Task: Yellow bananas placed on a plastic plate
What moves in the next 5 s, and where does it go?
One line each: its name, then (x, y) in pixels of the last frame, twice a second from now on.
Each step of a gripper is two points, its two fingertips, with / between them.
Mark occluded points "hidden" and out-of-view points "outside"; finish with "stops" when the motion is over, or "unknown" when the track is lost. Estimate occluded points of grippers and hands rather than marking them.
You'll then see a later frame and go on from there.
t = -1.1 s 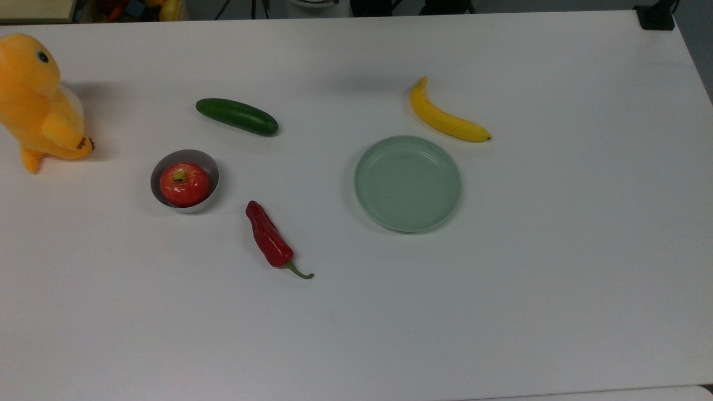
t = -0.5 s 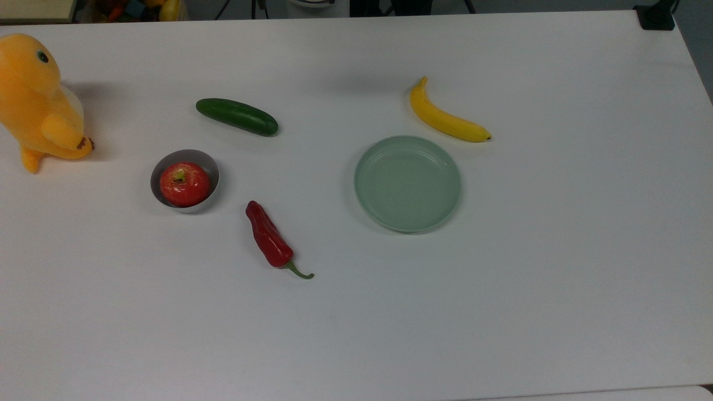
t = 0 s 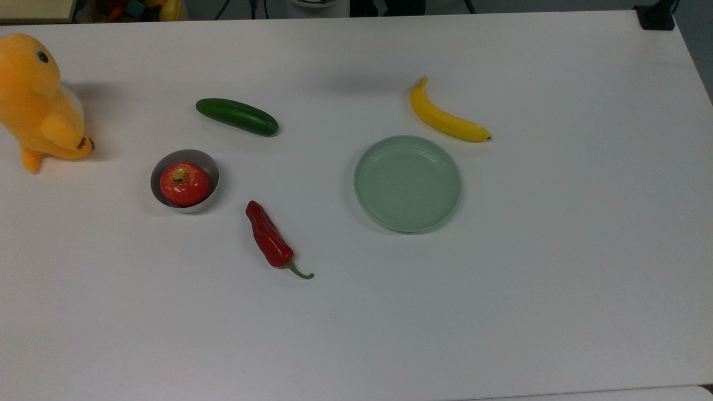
yellow banana: (443, 118) (443, 118) (443, 118) (443, 118) (443, 118) (443, 118) (443, 118) (445, 119) (448, 119) (456, 116) (441, 138)
gripper: (257, 5)/outside (264, 7)/outside (333, 18)/outside (372, 30)/(416, 3) (398, 62)/(439, 39) (415, 101)/(455, 81) (411, 119)/(447, 101) (419, 117)/(432, 111) (421, 116)/(434, 109) (430, 105)/(445, 100) (413, 126)/(431, 123)

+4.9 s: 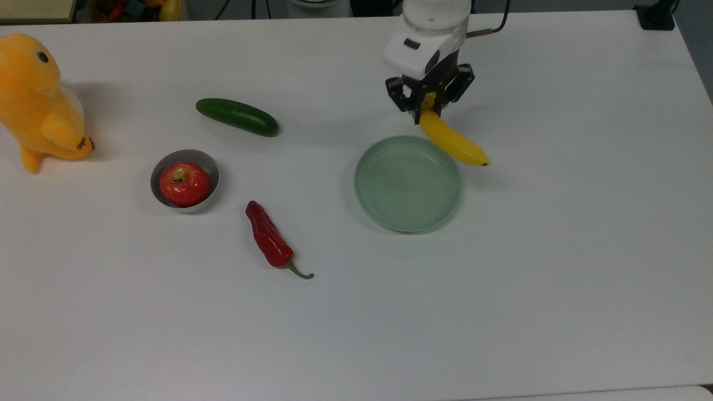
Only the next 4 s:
yellow banana: (447, 131) (410, 176) (408, 186) stops
gripper: (418, 121)/(435, 117) (386, 162)/(402, 160) (383, 170)/(404, 169) (372, 169)/(420, 165) (351, 130)/(406, 129) (294, 28)/(354, 33) outside/(334, 8) (251, 21)/(315, 19) (248, 17)/(311, 14)

